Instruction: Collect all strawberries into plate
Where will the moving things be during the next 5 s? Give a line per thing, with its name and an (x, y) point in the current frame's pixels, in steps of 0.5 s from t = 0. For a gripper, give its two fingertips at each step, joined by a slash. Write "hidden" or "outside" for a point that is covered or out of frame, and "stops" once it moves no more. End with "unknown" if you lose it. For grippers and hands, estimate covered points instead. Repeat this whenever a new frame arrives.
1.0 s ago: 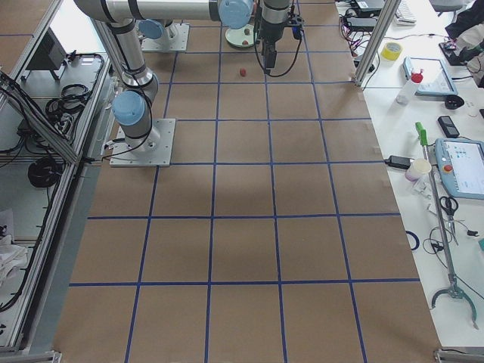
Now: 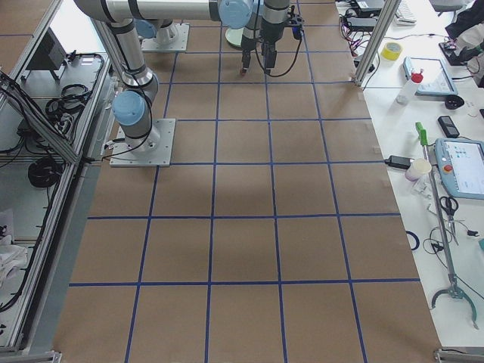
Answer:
red strawberry: (243, 73) (243, 73) hidden hidden hidden hidden hidden hidden (246, 31) stops
robot's left gripper: (243, 62)/(244, 72) (243, 68)/(243, 76) (244, 71)/(244, 75) (254, 54)/(255, 58) (256, 33)/(257, 37) (249, 30)/(249, 34) (250, 24)/(250, 33) (262, 7)/(263, 18) (266, 1)/(267, 11) outside/(258, 5) outside/(255, 0)

